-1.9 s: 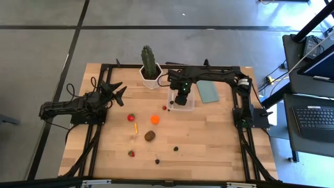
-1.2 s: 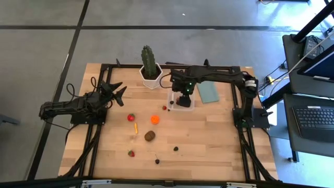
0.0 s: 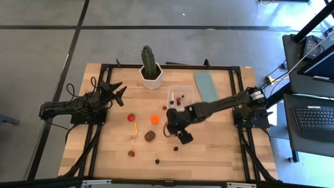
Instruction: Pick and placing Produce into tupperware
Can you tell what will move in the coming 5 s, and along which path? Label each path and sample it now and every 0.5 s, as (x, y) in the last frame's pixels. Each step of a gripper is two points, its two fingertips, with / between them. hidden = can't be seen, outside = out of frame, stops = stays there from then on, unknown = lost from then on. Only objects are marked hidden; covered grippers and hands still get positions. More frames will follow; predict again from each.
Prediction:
blackberry: (176, 149) (176, 149) (176, 149) (175, 144) (173, 132) (171, 120) hidden hidden hidden hidden hidden
robot's right gripper: (174, 137)/(170, 128) (176, 153)/(171, 144) (176, 153)/(171, 145) (176, 154)/(172, 146) (175, 152)/(173, 148) (171, 139)/(171, 136) (175, 86)/(177, 84) (179, 92)/(180, 90) (176, 97)/(177, 95) (175, 98)/(178, 93) (170, 89)/(173, 82)

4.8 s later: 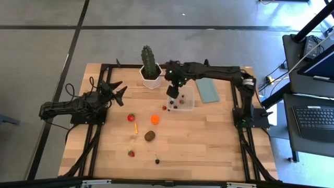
small strawberry: (164, 108) (164, 108) (164, 108) (164, 108) (164, 108) (164, 108) (164, 108) (164, 107) (171, 100) (177, 99) (177, 105)
robot's left gripper: (122, 82)/(127, 86) (125, 83)/(129, 89) (137, 91)/(139, 99) (154, 98)/(155, 106) (162, 101)/(163, 108) (161, 104)/(162, 112) (161, 106)/(161, 110) (161, 108)/(161, 108) (170, 94)/(170, 94) (174, 98)/(174, 98) (173, 96)/(173, 98)
robot's right gripper: (169, 91)/(172, 85) (175, 89)/(177, 82) (178, 86)/(180, 80) (184, 88)/(186, 81) (198, 91)/(200, 84) (203, 92)/(204, 84) (203, 91)/(204, 84) stops

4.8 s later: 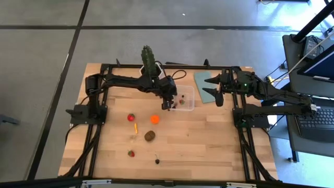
robot's left gripper: (173, 97)/(173, 98) (169, 97)/(170, 102) (164, 101)/(167, 107) (162, 106)/(165, 112) (165, 105)/(167, 111) (167, 107)/(169, 113) (168, 107)/(170, 113) (169, 108)/(170, 112) (169, 109)/(170, 111) (170, 110)/(170, 111) (166, 111)/(166, 111)

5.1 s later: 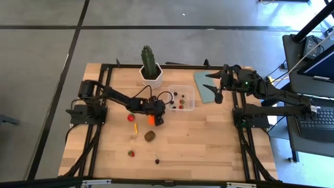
blueberry: hidden (169, 100) (175, 99) hidden hidden hidden hidden hidden (178, 108) stops
robot's left gripper: (164, 111)/(165, 112) (171, 96)/(172, 97) (178, 98)/(178, 99) (178, 100)/(178, 100) (179, 100)/(179, 101) (178, 99)/(179, 102) (171, 95)/(173, 101) (155, 93)/(159, 100) (146, 101)/(152, 107) (146, 109)/(153, 116) (149, 109)/(155, 116)

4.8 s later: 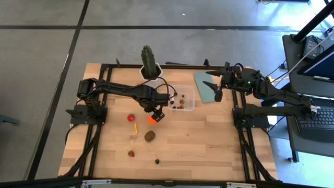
small orange: (152, 120) (152, 120) (152, 120) (152, 120) (152, 120) (152, 120) (152, 120) (152, 119) (151, 119) (152, 117) (165, 100)
robot's left gripper: (149, 109)/(156, 116) (149, 109)/(155, 116) (147, 109)/(155, 116) (148, 109)/(157, 118) (148, 116)/(157, 122) (149, 116)/(158, 123) (149, 116)/(157, 122) (148, 118)/(156, 124) (148, 118)/(154, 123) (148, 118)/(154, 123) (166, 104)/(170, 108)

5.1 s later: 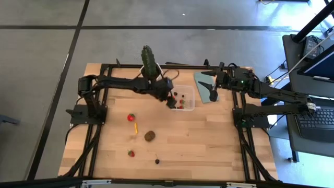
small orange: (169, 95) (179, 92) (179, 96) (179, 99) (180, 103) stops
robot's left gripper: (170, 98)/(175, 103) (178, 91)/(183, 97) (179, 96)/(183, 101) (180, 96)/(184, 102) (178, 96)/(183, 103) (146, 97)/(153, 104) (131, 107)/(138, 115) (129, 115)/(137, 121) (127, 115)/(135, 121) (131, 113)/(138, 120) (127, 116)/(135, 122)

